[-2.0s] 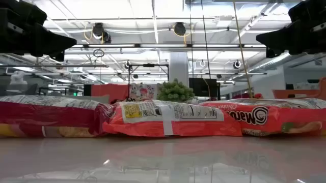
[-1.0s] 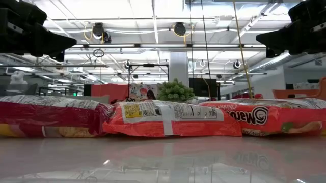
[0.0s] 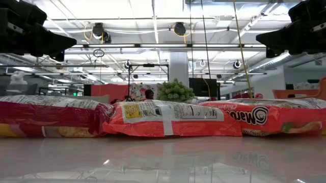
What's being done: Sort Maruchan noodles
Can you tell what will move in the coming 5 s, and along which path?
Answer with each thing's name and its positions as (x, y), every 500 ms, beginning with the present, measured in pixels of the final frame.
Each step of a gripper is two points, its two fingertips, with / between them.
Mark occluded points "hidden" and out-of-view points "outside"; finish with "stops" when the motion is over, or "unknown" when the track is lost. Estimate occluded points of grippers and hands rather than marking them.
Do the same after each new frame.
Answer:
robot's left gripper: (75, 43)/(75, 43) (75, 43)/(75, 43) (75, 43)/(75, 43) (75, 43)/(75, 43) (75, 43)/(75, 43) (75, 43)/(75, 43) (75, 43)/(75, 43) (75, 39)/(75, 39) outside outside outside
robot's right gripper: (258, 36)/(258, 36) (258, 36)/(258, 36) (258, 36)/(258, 36) (258, 36)/(258, 36) (258, 36)/(258, 36) (257, 30)/(257, 30) (257, 30)/(257, 30) (257, 30)/(257, 30) (257, 30)/(257, 30) (255, 31)/(255, 31) (250, 41)/(250, 41)

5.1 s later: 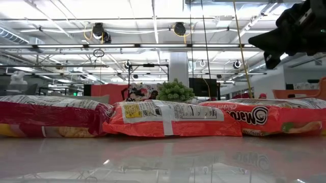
robot's left gripper: outside outside (99, 18)/(99, 18) (100, 24)/(100, 24) (98, 31)/(98, 31) (109, 57)/(108, 55) (115, 86)/(117, 84) (113, 92)/(118, 91) (112, 98)/(118, 97) (111, 99)/(117, 98) (111, 108)/(117, 107)
robot's right gripper: (249, 39)/(249, 39) (247, 33)/(247, 33) outside outside (187, 20)/(187, 20) (185, 27)/(185, 27) (185, 28)/(185, 28) (185, 29)/(185, 29) stops

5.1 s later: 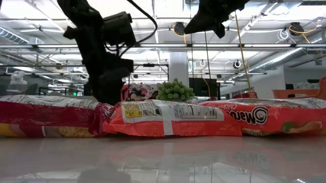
maroon and yellow ramen packet: hidden hidden hidden hidden (143, 95) (144, 88) (144, 80) (138, 77) (139, 77) (147, 74) (155, 72)
ramen packet with white back label: hidden hidden hidden hidden (109, 98) (111, 93) (114, 86) (121, 83) (121, 84) (125, 89) (128, 95)
robot's left gripper: (114, 114)/(120, 115) (117, 118)/(123, 119) (121, 118)/(122, 119) (121, 116)/(121, 117) (130, 94)/(130, 95) (136, 83)/(136, 83) (137, 62)/(137, 62) (138, 60)/(138, 60) (138, 60)/(138, 60) (138, 60)/(137, 61) (133, 53)/(132, 57)
robot's right gripper: (185, 31)/(185, 31) (185, 32)/(185, 32) (185, 32)/(185, 32) (185, 32)/(185, 32) (185, 32)/(185, 32) (186, 34)/(186, 34) (181, 44)/(183, 50) (160, 61)/(163, 73) (148, 65)/(149, 73) (149, 67)/(149, 70) (159, 59)/(159, 63)

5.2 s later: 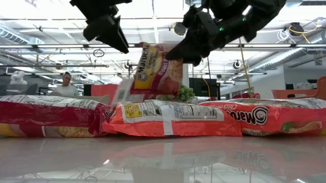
maroon and yellow ramen packet: (158, 71) (185, 28) (218, 14) (237, 31) (257, 44) (279, 55) (299, 68) (302, 79) (301, 81) (309, 85) hidden
robot's left gripper: (127, 48)/(127, 52) (120, 53)/(119, 57) (120, 53)/(119, 57) (122, 53)/(121, 57) (122, 53)/(122, 57) (123, 53)/(122, 56) (123, 53)/(123, 56) (123, 53)/(123, 56) (126, 52)/(126, 55) (126, 52)/(126, 55) (131, 49)/(131, 51)
robot's right gripper: (167, 55)/(167, 59) (195, 13)/(194, 20) outside/(223, 7) (241, 15)/(241, 24) (254, 25)/(254, 33) (283, 37)/(283, 43) (298, 49)/(299, 54) (305, 66)/(308, 70) (300, 68)/(304, 70) (295, 58)/(299, 65) (277, 43)/(280, 51)

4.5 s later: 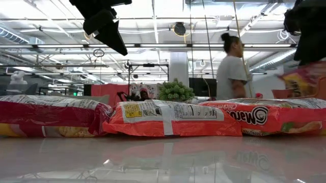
blue and yellow ramen packet: hidden hidden hidden hidden hidden hidden hidden hidden (236, 97) (218, 85) (196, 69)
robot's left gripper: (126, 52)/(126, 55) (131, 49)/(131, 51) (132, 52)/(133, 54) (134, 52)/(134, 54) (134, 52)/(134, 54) (133, 53)/(133, 54) (133, 53)/(133, 54) (133, 53)/(133, 54) (133, 53)/(133, 54) (137, 50)/(137, 51) (151, 50)/(154, 49)
robot's right gripper: (295, 58)/(299, 65) (277, 43)/(280, 51) (236, 10)/(236, 21) (213, 38)/(214, 47) (206, 68)/(208, 76) (214, 87)/(212, 95) (230, 109)/(226, 112) (239, 115)/(237, 116) (227, 104)/(227, 104) (201, 66)/(201, 66) (188, 39)/(188, 39)

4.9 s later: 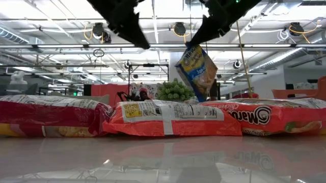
blue and yellow ramen packet: (197, 72) (192, 59) (180, 57) (172, 56) (171, 57) (155, 58) (123, 56) (100, 60) (92, 70) (85, 81) (81, 86)
robot's left gripper: (147, 49)/(150, 48) (168, 53)/(177, 52) (171, 53)/(181, 49) (168, 57)/(177, 56) (170, 57)/(175, 56) (158, 62)/(161, 63) (115, 57)/(115, 58) (96, 63)/(98, 63) (87, 71)/(90, 71) (81, 84)/(83, 85) (79, 85)/(82, 86)
robot's right gripper: (190, 43)/(190, 43) (186, 30)/(186, 30) (181, 25)/(181, 25) (170, 27)/(170, 27) (171, 27)/(171, 27) (178, 22)/(179, 23) (200, 10)/(200, 12) (201, 5)/(202, 7) stops

